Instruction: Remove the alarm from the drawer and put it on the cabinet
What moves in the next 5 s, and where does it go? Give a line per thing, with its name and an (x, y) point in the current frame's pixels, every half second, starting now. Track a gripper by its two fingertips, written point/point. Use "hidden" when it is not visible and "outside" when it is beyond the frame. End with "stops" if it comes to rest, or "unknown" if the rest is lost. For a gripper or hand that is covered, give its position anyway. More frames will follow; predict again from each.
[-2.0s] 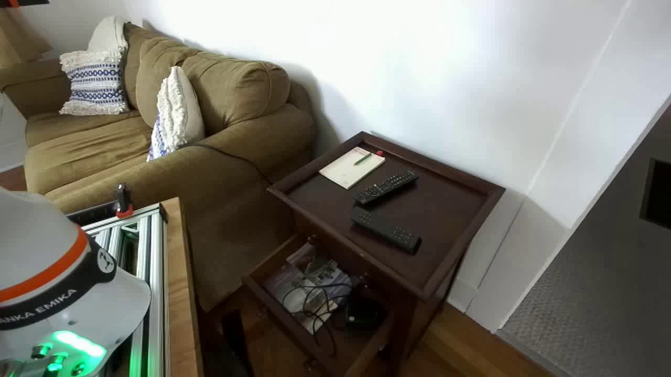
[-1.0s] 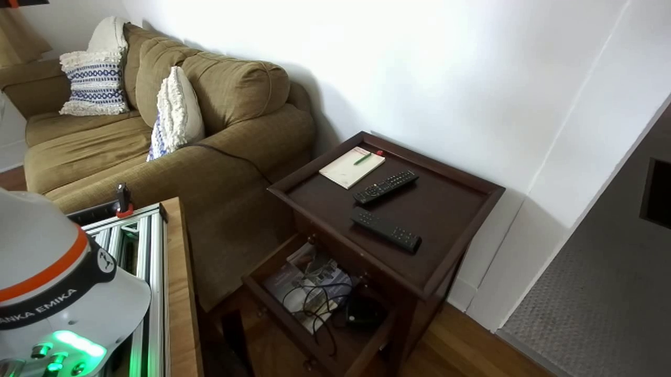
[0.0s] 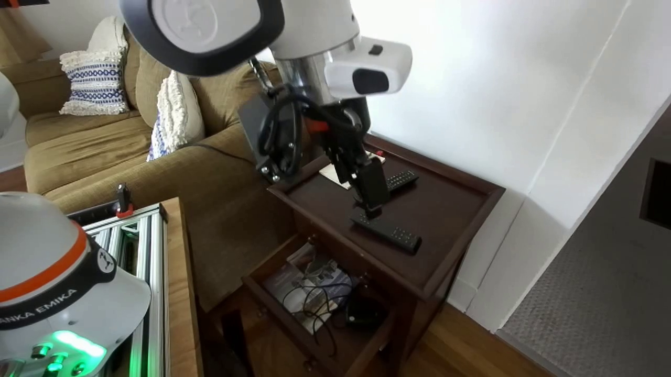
gripper: (375, 212)/(347, 181) (345, 275)/(324, 238) (345, 276)/(324, 239) (330, 287)/(311, 251) (311, 306)/(294, 272) (310, 308)/(292, 277) (324, 306)/(306, 278) (327, 301)/(308, 273) (331, 298)/(313, 271) (336, 307)/(322, 283) (334, 305)/(330, 297)

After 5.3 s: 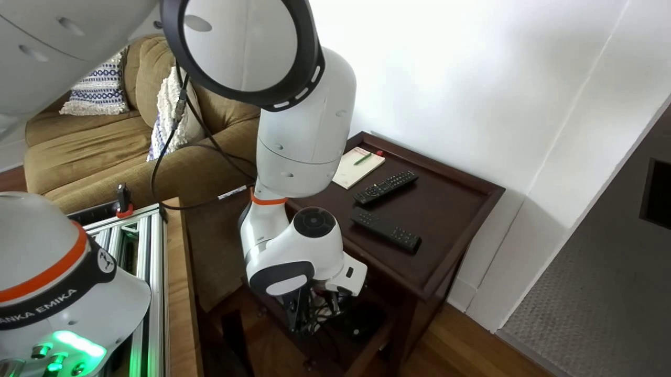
black corded alarm clock: (364, 320) (364, 320) (364, 320) (364, 320) (364, 320) (364, 320) (366, 320) (364, 315) (358, 306) (361, 296) (361, 267)
gripper: (333, 304)/(332, 302) (321, 295)/(320, 293) (314, 273)/(313, 271) (332, 252)/(331, 250) (318, 238)/(317, 236) (318, 237)/(317, 236) (357, 222)/(356, 220) (406, 175)/(404, 173) (402, 162)/(400, 161) (401, 123)/(399, 122) (401, 44)/(399, 44)

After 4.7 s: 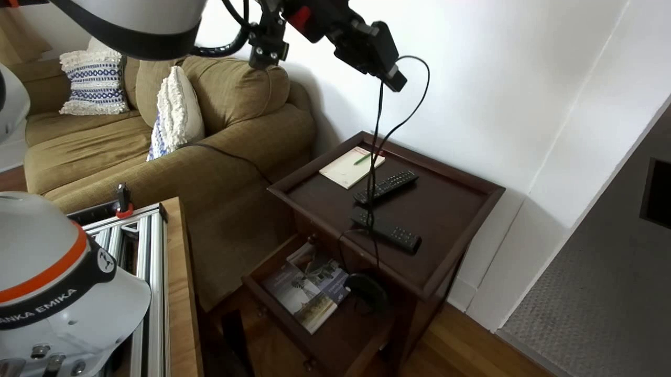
black corded alarm clock: (366, 291) (356, 246) (351, 222) (349, 209) (346, 195) (358, 197) (376, 205) (392, 213) stops
gripper: (403, 88)/(401, 88) outside outside outside outside outside outside outside outside (472, 11)/(470, 12) (462, 37)/(461, 36)

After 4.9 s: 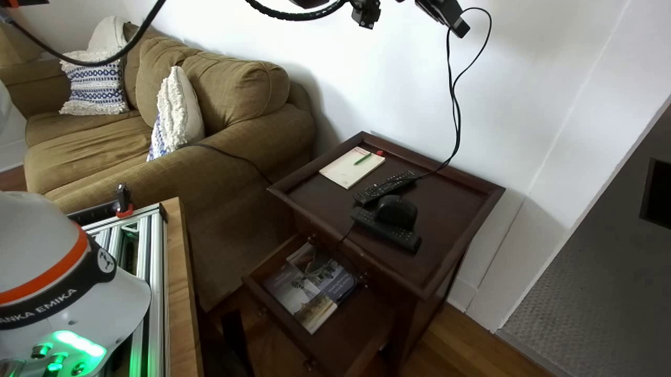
gripper: (467, 32)/(466, 32) (452, 43)/(451, 42) (451, 64)/(451, 63) (446, 86)/(446, 85) (438, 109)/(436, 101) (412, 122)/(408, 116) (386, 127)/(371, 122) (359, 158)/(336, 146) (357, 160)/(332, 148) (342, 213)/(319, 196) (336, 274)/(309, 247)

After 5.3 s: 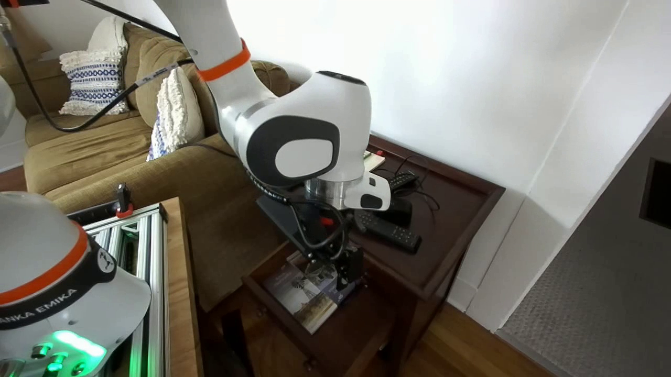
gripper: (342, 286)/(314, 258) (335, 297)/(307, 268) (337, 296)/(309, 267) (352, 307)/(323, 280) (349, 317)/(323, 291) (355, 311)/(332, 287) (355, 308)/(347, 298) (351, 304)/(350, 303) (335, 318)/(333, 317) (289, 301)/(288, 299) (267, 237)/(266, 235)

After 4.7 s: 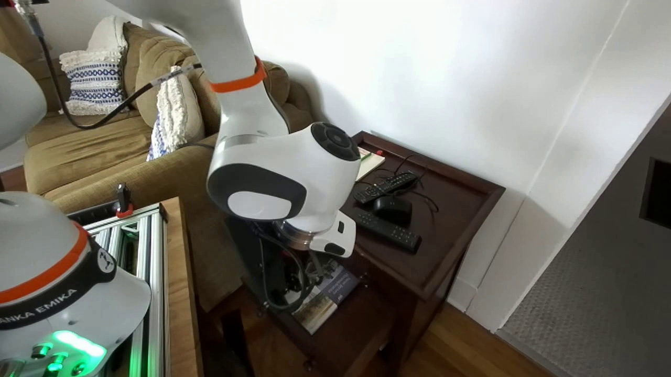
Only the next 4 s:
gripper: (279, 284)/(277, 282) (269, 214)/(268, 212) (291, 166)/(291, 164) (316, 137)/(316, 135) (330, 145)/(329, 143) (338, 165)/(337, 163) (336, 199)/(334, 192) (338, 212)/(328, 189) (331, 224)/(309, 197)

